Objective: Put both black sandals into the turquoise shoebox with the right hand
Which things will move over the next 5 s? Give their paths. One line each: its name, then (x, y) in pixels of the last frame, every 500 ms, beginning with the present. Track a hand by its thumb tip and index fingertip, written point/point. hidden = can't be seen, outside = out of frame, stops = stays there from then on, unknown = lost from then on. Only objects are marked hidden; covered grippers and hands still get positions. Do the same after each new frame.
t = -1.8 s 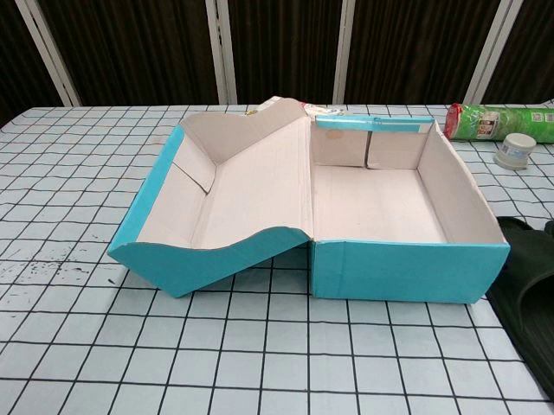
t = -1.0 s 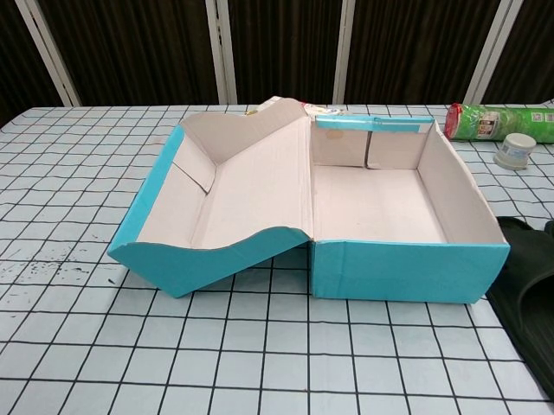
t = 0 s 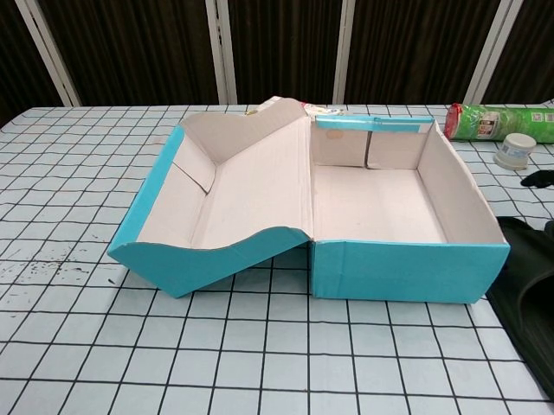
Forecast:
black sandal: (537, 303) (537, 303) (536, 306) (534, 308) (534, 316) (533, 320) (532, 321) (532, 324) (530, 323) (534, 310) (540, 280)
right robot hand: (552, 272)/(521, 182) (550, 284)/(500, 198) (552, 289)/(502, 212) (552, 293)/(504, 232) (552, 303)/(510, 244) (552, 304)/(506, 238) (552, 303)/(510, 241) (552, 303)/(516, 250) (552, 293)/(511, 248) (552, 275)/(515, 234) (552, 250)/(534, 211)

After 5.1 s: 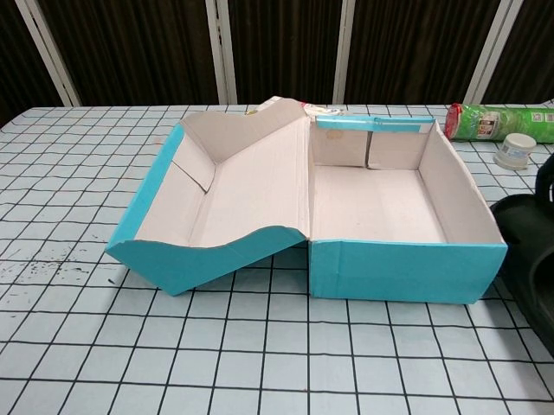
black sandal: (540, 271) (541, 213) (506, 156) (402, 109) (374, 112) (368, 120) (361, 132) (367, 152) (364, 174) (347, 182) (337, 187)
turquoise shoebox: (312, 207) (312, 207) (312, 207) (312, 207) (312, 207) (312, 207) (312, 207) (312, 208) (311, 210) (308, 219) (306, 223)
right robot hand: (552, 244)/(538, 205) (552, 183)/(552, 143) (529, 106)/(498, 65) (437, 73)/(429, 46) (408, 86)/(403, 53) (398, 98)/(395, 61) (392, 113)/(390, 74) (396, 135)/(393, 94) (391, 159)/(387, 116) (373, 166)/(367, 122) (364, 178)/(358, 133)

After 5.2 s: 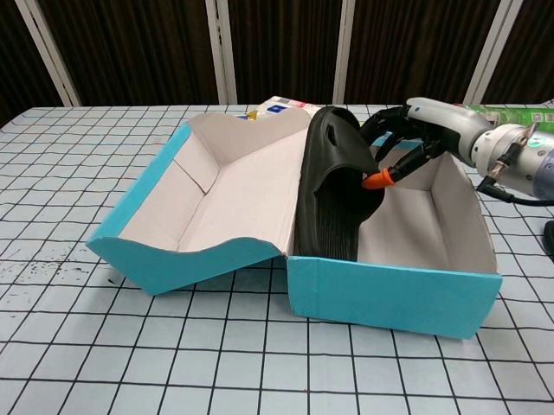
black sandal: (335, 188) (330, 192) (323, 202) (320, 208) (320, 222) (320, 227) (317, 227) (305, 218) (298, 205) stops
turquoise shoebox: (306, 222) (301, 223) (291, 230) (289, 232) (284, 242) (282, 247) (277, 248) (261, 250) (255, 252) stops
right robot hand: (363, 184)/(357, 138) (356, 188)/(351, 142) (350, 201)/(341, 150) (348, 209)/(339, 158) (346, 225)/(337, 171) (344, 232)/(334, 176) (340, 230)/(329, 174) (329, 207)/(317, 155) (322, 187)/(309, 136) stops

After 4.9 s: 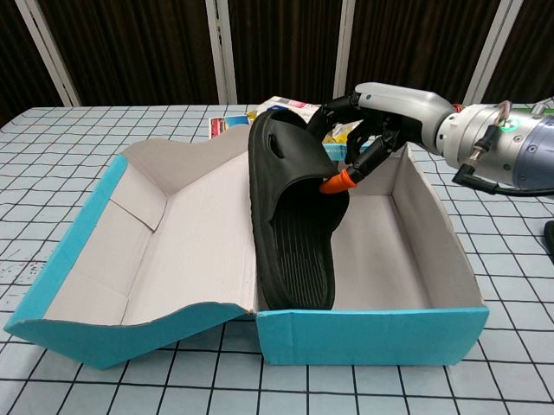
black sandal: (296, 207) (297, 211) (296, 219) (294, 230) (297, 237) (297, 248) (296, 252) (296, 248) (295, 245) (302, 239) (316, 227)
turquoise shoebox: (254, 252) (253, 253) (252, 257) (251, 261) (251, 262) (248, 267) (247, 269) (250, 263) (253, 259) (252, 252) (268, 239)
right robot hand: (320, 188)/(306, 137) (322, 191)/(307, 140) (321, 200)/(306, 149) (322, 215)/(309, 163) (327, 231)/(315, 176) (324, 244)/(311, 188) (318, 249)/(306, 193) (321, 246)/(311, 192) (324, 241)/(316, 188) (329, 228)/(317, 175) (346, 214)/(331, 167)

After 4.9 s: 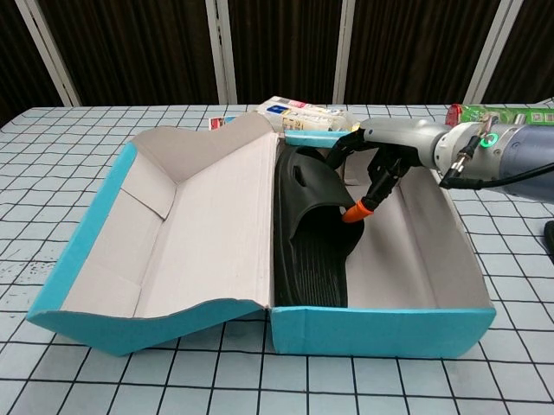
black sandal: (314, 230) (322, 217) stops
black sandal: (551, 238) (551, 238) (551, 238) (551, 238) (551, 238) (551, 238) (551, 238) (551, 238) (551, 238) (550, 237) (551, 213)
turquoise shoebox: (265, 241) (278, 231) stops
right robot hand: (343, 219)/(329, 167) (356, 197)/(340, 165) (363, 176)/(349, 143) (378, 138)/(364, 101) outside outside outside outside outside outside outside

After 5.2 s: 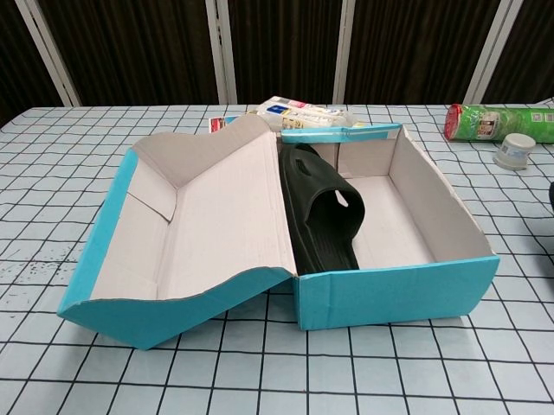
black sandal: (552, 197) hidden (473, 106) (393, 133) (388, 173) (373, 183) (372, 192) (373, 201) (372, 207) (373, 212) (371, 214)
right robot hand: outside outside (503, 132)/(498, 56) (414, 151)/(410, 89) (405, 176)/(403, 130) (385, 186)/(388, 145) (386, 200)/(388, 157) (384, 212)/(388, 167) (388, 230)/(392, 179) (392, 246)/(395, 192) (393, 248)/(391, 190)

